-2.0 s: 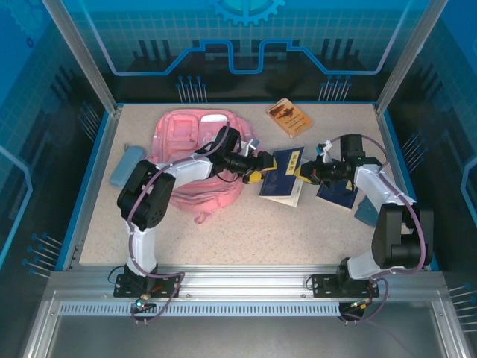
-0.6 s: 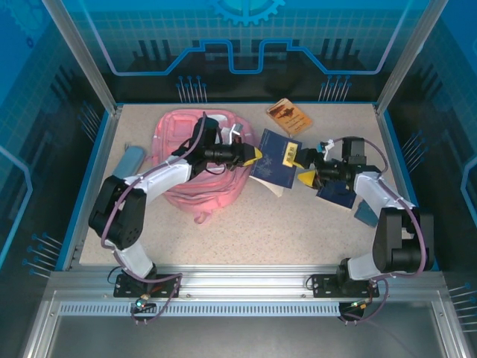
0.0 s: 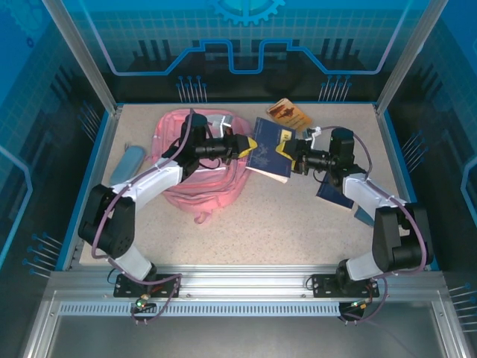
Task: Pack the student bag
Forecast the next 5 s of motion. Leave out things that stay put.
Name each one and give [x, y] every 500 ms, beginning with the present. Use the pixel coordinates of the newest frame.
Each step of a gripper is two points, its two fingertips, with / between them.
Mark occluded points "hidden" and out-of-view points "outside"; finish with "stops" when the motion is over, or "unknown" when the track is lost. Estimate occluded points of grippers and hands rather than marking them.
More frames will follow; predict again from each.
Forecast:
navy book with yellow label: [271, 149] [262, 148] [252, 146] [232, 143] [173, 147] [167, 156] [167, 163] [179, 170] [187, 170] [190, 163] [196, 153]
pink backpack: [203, 161] [203, 161] [203, 161] [203, 161] [203, 161] [202, 161] [198, 158] [193, 150] [194, 146] [199, 147] [201, 149]
robot's left gripper: [255, 146]/[255, 146] [245, 158]/[249, 150] [246, 164]/[250, 156] [228, 152]/[229, 151] [166, 157]/[167, 155] [162, 168]/[163, 166] [162, 171]/[163, 169] [171, 178]/[172, 177] [183, 189]/[184, 187] [185, 185]/[186, 183] [190, 160]/[190, 159]
robot's right gripper: [277, 149]/[279, 158] [275, 151]/[275, 152] [267, 148]/[267, 150] [253, 142]/[262, 153] [230, 167]/[246, 170] [215, 170]/[228, 175] [214, 174]/[218, 177] [209, 147]/[210, 149] [213, 126]/[214, 128] stops

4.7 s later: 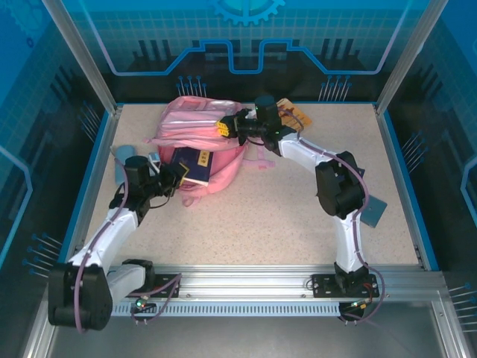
navy book with yellow label: [192, 160] [198, 148] [205, 136] [204, 140] [204, 143] hidden hidden hidden hidden hidden hidden
pink backpack: [200, 147] [201, 150] [201, 154] [201, 154] [203, 155] [209, 150] [211, 149] stops
orange paperback book: [289, 118] [289, 118] [289, 118] [289, 118] [289, 118] [289, 118] [289, 118] [289, 118] [288, 119] [293, 145] [281, 186]
robot's left gripper: [186, 171]/[187, 169] [195, 159]/[196, 157] [200, 148]/[201, 146] [192, 157]/[196, 143] [176, 182]/[182, 167] [166, 198]/[177, 183] [157, 180]/[174, 164] [160, 179]/[179, 162] [163, 178]/[182, 161] [174, 178]/[194, 163] [189, 181]/[210, 168]
robot's right gripper: [216, 125]/[216, 127] [214, 124]/[214, 126] [214, 125]/[214, 127] [216, 126]/[216, 127] [222, 126]/[222, 128] [227, 135]/[229, 140] [266, 140]/[279, 147] [284, 118]/[296, 124] [281, 121]/[292, 128] [284, 148]/[297, 156] [266, 197]/[281, 203]

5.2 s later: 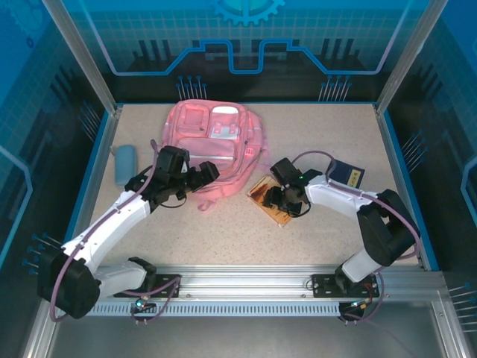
orange paperback book: [274, 201] [275, 201] [276, 201] [269, 204] [264, 206] [265, 206] [263, 206] [267, 195] [260, 186] [253, 177] [248, 171]
robot's left gripper: [194, 186]/[215, 174] [214, 197]/[237, 189] [230, 203]/[253, 197] [233, 204]/[254, 196] [237, 212]/[251, 206] [244, 212]/[255, 209] [246, 211]/[256, 209] [242, 206]/[261, 197] [239, 195]/[253, 182] [239, 189]/[250, 176] [243, 176]/[245, 174]
robot's right gripper: [268, 205]/[285, 210] [288, 187]/[308, 190] [285, 198]/[301, 198] [270, 217]/[283, 217] [272, 204]/[284, 204] [270, 206]/[279, 206] [274, 203]/[274, 203] [277, 193]/[277, 193] [271, 184]/[272, 184] [266, 177]/[267, 177] [266, 168]/[273, 176]

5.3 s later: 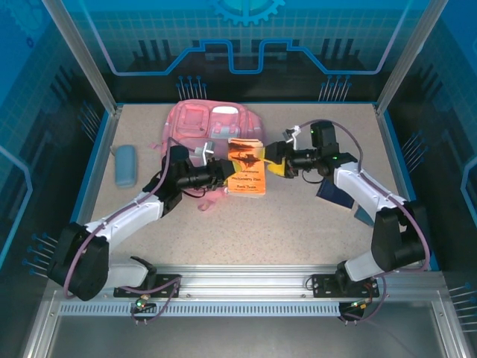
pink backpack: [212, 149] [212, 149] [212, 149] [212, 149] [212, 149] [210, 148] [208, 147] [206, 145] stops
orange paperback book: [246, 167] [242, 159] [241, 150] [224, 153] [188, 157] [186, 165] [184, 172] [189, 180] [201, 180] [203, 157] [209, 149]
robot's left gripper: [239, 172]/[240, 169] [236, 166]/[237, 160] [229, 167]/[231, 159] [221, 164]/[222, 160] [179, 169]/[181, 165] [174, 179]/[177, 175] [173, 183]/[175, 179] [183, 188]/[186, 185] [194, 192]/[196, 188] [199, 167]/[200, 163] [206, 162]/[207, 159]
robot's right gripper: [259, 157]/[267, 168] [247, 151]/[249, 155] [248, 142]/[249, 145] [241, 144]/[248, 155] [233, 163]/[243, 171] [226, 162]/[234, 170] [225, 164]/[226, 165] [222, 132]/[222, 133] [220, 120]/[220, 121] stops

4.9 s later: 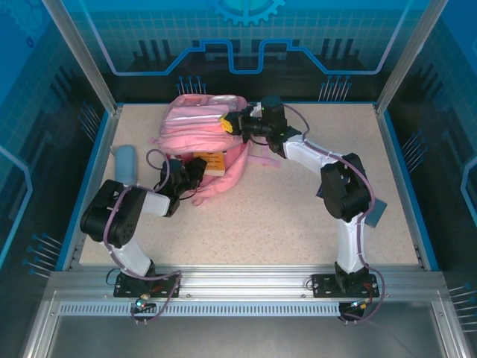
pink backpack: [204, 145] [207, 146] [208, 146] [209, 148] [211, 147] [217, 145] stops
orange paperback book: [209, 151] [209, 138] hidden hidden hidden hidden hidden hidden hidden hidden hidden
navy book with yellow label: [341, 183] [341, 183] [341, 183] [341, 183] [341, 183] [341, 183] [341, 183] [341, 183] [309, 191] [277, 198] [277, 198]
robot's left gripper: [205, 165]/[206, 161] [210, 147]/[211, 143] [206, 144]/[210, 134] [190, 164]/[196, 149] [182, 181]/[189, 169] [169, 186]/[183, 171] [164, 182]/[184, 167] [170, 183]/[190, 170] [179, 182]/[199, 169] [211, 192]/[232, 184] [252, 198]/[264, 198]
robot's right gripper: [220, 121]/[220, 122] [222, 124]/[222, 125] [223, 122]/[224, 123] [225, 125]/[226, 126] [228, 125]/[228, 126] [248, 148]/[260, 159] [311, 162]/[329, 171] [313, 178]/[327, 186] [272, 189]/[286, 195] [272, 182]/[288, 188] [290, 196]/[300, 199]

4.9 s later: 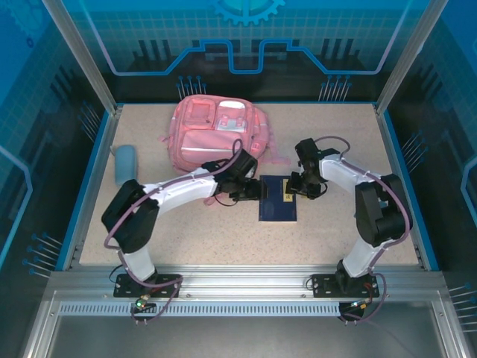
navy book with yellow label: [277, 198] [277, 198] [276, 200] [278, 197] [287, 191] [271, 173] [277, 189] [277, 189] [277, 189] [271, 189] [271, 190]
robot's left gripper: [249, 196]/[262, 195] [255, 201]/[266, 201] [256, 199]/[266, 200] [256, 199]/[266, 200] [240, 180]/[262, 177] [225, 182]/[239, 168] [223, 182]/[234, 165] [231, 190]/[246, 178] [249, 198]/[262, 190] [253, 201]/[262, 196] [262, 197]/[264, 196]
robot's right gripper: [291, 194]/[301, 196] [289, 199]/[297, 201] [286, 200]/[294, 202] [292, 198]/[292, 198] [294, 182]/[294, 182] [280, 151]/[280, 151] [259, 137]/[263, 140] [281, 175]/[297, 179] [280, 184]/[295, 187] [277, 186]/[288, 189] [275, 187]/[284, 191]

